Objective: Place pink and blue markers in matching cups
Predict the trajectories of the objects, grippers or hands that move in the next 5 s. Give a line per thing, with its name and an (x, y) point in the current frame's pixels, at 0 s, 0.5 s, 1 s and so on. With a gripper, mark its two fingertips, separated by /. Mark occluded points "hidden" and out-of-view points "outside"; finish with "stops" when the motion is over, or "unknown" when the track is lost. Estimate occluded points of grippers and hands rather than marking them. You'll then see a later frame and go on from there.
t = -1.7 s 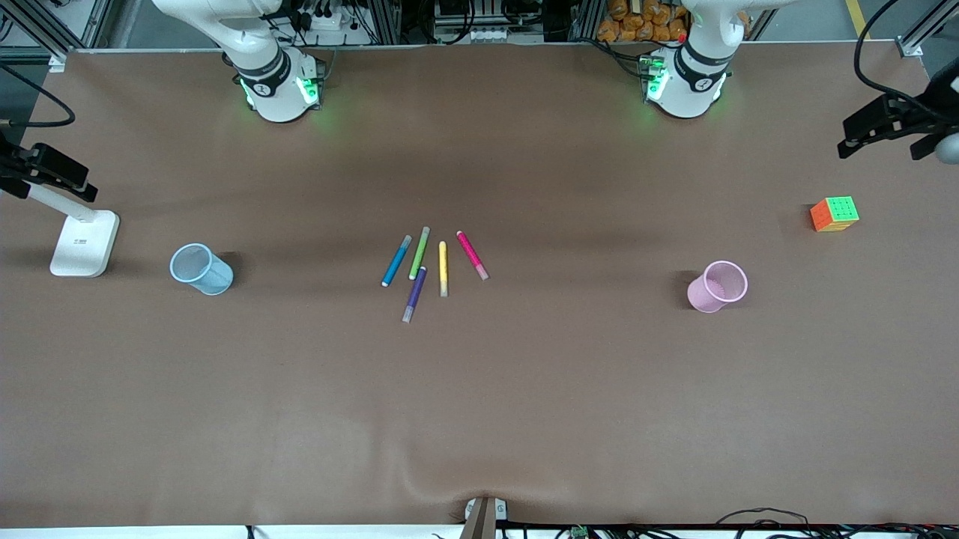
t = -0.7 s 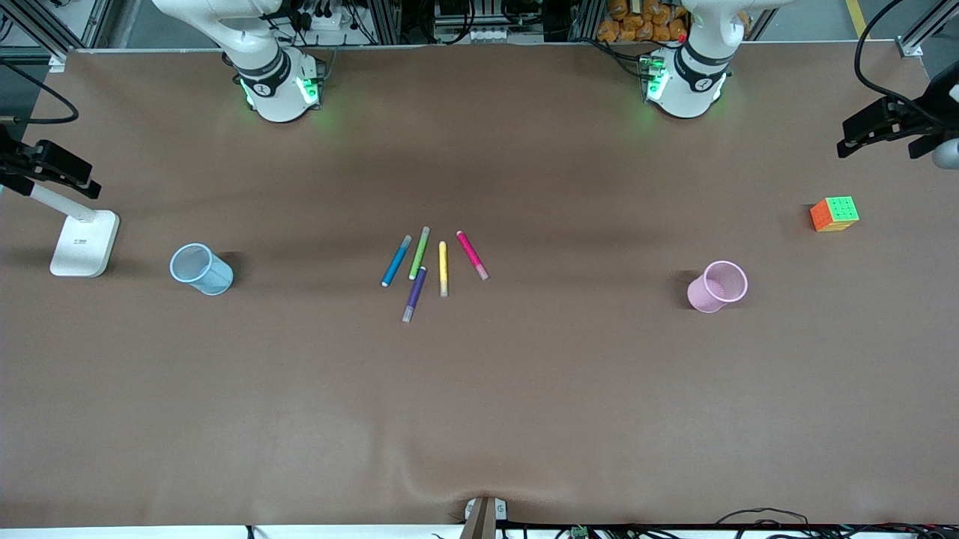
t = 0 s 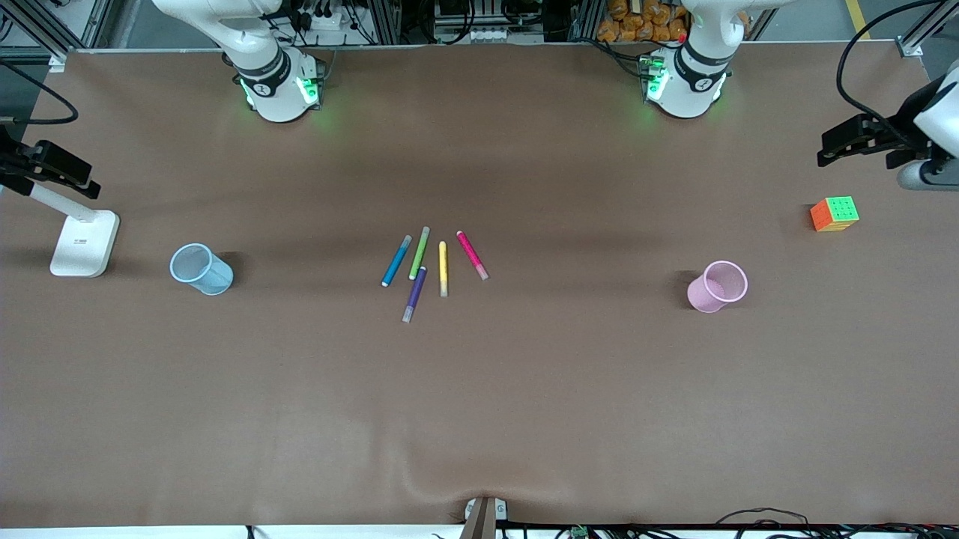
robot's left gripper: (822, 164)/(887, 164) (807, 166)/(869, 166) (773, 170)/(831, 169) (710, 194)/(765, 193) (639, 218)/(689, 216) (578, 228)/(624, 225) (535, 238)/(577, 234) (513, 252)/(553, 246) (491, 258)/(528, 246) (483, 262)/(520, 249) (475, 259)/(508, 248)
robot's right gripper: (46, 207)/(105, 208) (46, 207)/(105, 208) (46, 207)/(104, 208) (40, 207)/(99, 207) (48, 223)/(105, 224) (50, 224)/(104, 227) (44, 226)/(98, 230) (50, 225)/(103, 234) (93, 245)/(145, 251) (159, 267)/(204, 270) (210, 286)/(254, 290)

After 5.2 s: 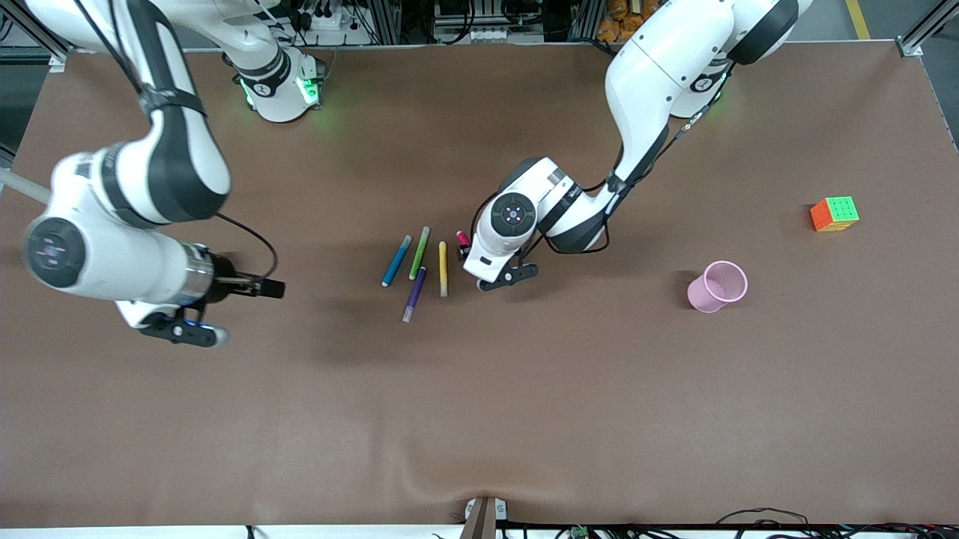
blue marker: (397, 260) (397, 260) (397, 260) (397, 260) (397, 260) (397, 260) (397, 260) (396, 259) (390, 260) (382, 263) (360, 266)
pink marker: (472, 255) (472, 255) (472, 255) (472, 255) (472, 255) (472, 255) (472, 260) (473, 263) (474, 264) (486, 258) (512, 250)
robot's left gripper: (471, 258)/(501, 248) (469, 262)/(493, 253) (471, 267)/(491, 259) (472, 270)/(490, 262) (473, 270)/(488, 264) (477, 270)/(484, 267) (478, 276)/(484, 273) (480, 279)/(486, 275) (480, 279)/(486, 276) (494, 277)/(501, 273) (519, 271)/(526, 267)
robot's right gripper: (244, 292)/(288, 299) (268, 295)/(310, 305) (283, 292)/(324, 303) (315, 297)/(352, 309) (345, 292)/(375, 303) (360, 287)/(385, 296) (376, 285)/(397, 293) (383, 289)/(389, 291) (378, 290)/(384, 292) (369, 292)/(375, 295) (350, 297)/(356, 300)

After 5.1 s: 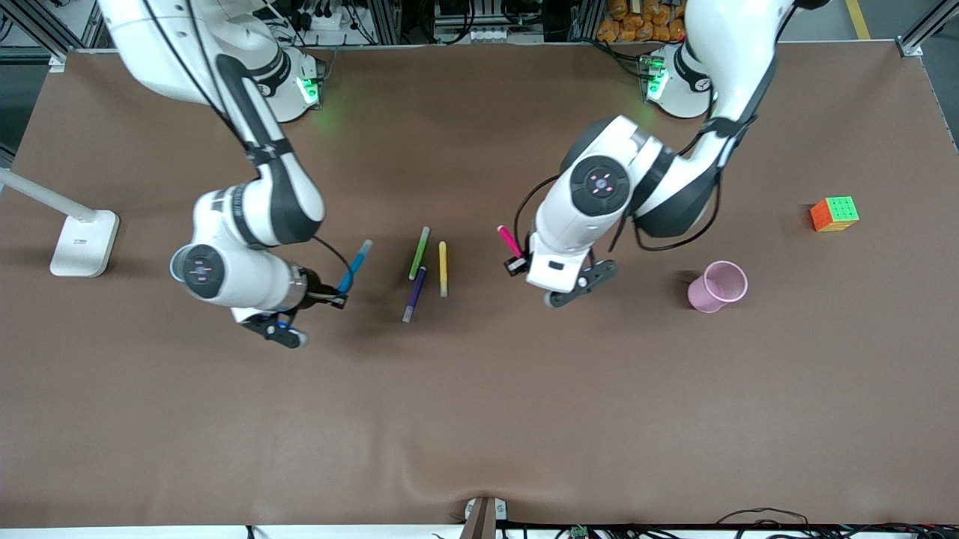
blue marker: (355, 266) (296, 267) (230, 269) (181, 279) (157, 280) (149, 274) (152, 271) (162, 272) (172, 272) (181, 271) (186, 271)
pink marker: (517, 249) (567, 250) (627, 268) (676, 286) (723, 292) (744, 283) (761, 280) hidden hidden hidden hidden
robot's left gripper: (527, 269)/(534, 265) (582, 266)/(589, 261) (640, 282)/(647, 277) (684, 298)/(692, 292) (746, 305)/(754, 298) (760, 291)/(767, 284) (778, 289)/(785, 281) (774, 298)/(779, 291) (766, 295)/(771, 287) (766, 291)/(770, 283) (763, 297)/(773, 278)
robot's right gripper: (342, 300)/(348, 302) (284, 304)/(290, 306) (219, 310)/(225, 310) (178, 319)/(185, 317) (152, 326)/(160, 324) (140, 311)/(148, 308) (150, 306)/(158, 304) (165, 306)/(173, 304) (174, 302)/(181, 300) (177, 298)/(185, 296) (173, 298)/(193, 292)

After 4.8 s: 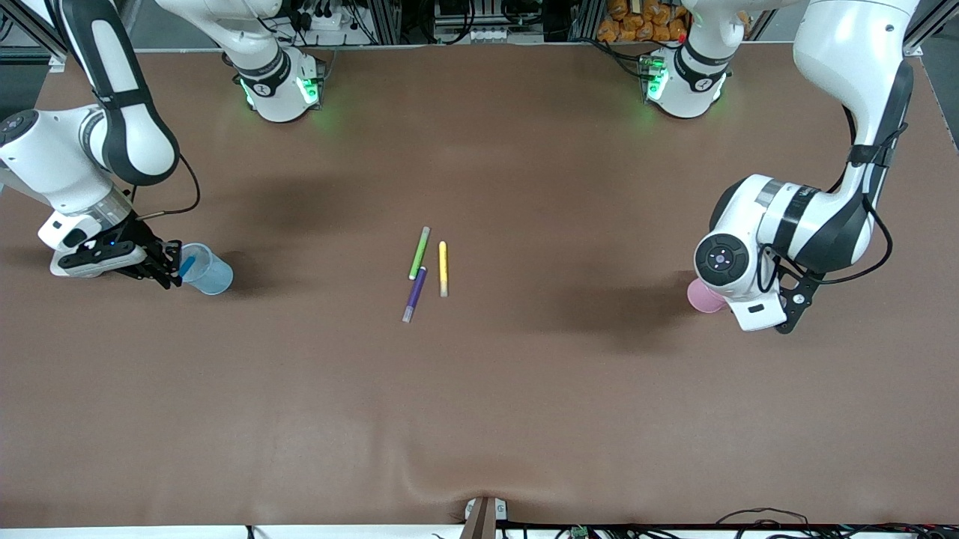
robot's left gripper: (766, 291)/(770, 283) (761, 310)/(781, 274) (786, 298)/(826, 262) (810, 274)/(860, 251) (850, 243)/(908, 221) (852, 216)/(916, 204) (863, 188)/(926, 179) (871, 160)/(935, 150) (863, 157)/(929, 148) (854, 159)/(918, 151) (862, 157)/(925, 148)
robot's right gripper: (179, 297)/(188, 295) (160, 299)/(198, 289) (158, 300)/(195, 287) (128, 301)/(166, 286) (89, 306)/(130, 295) (57, 271)/(106, 258) outside/(53, 223) (7, 235)/(72, 221) (28, 176)/(88, 177) (29, 177)/(88, 177) (14, 175)/(78, 174)

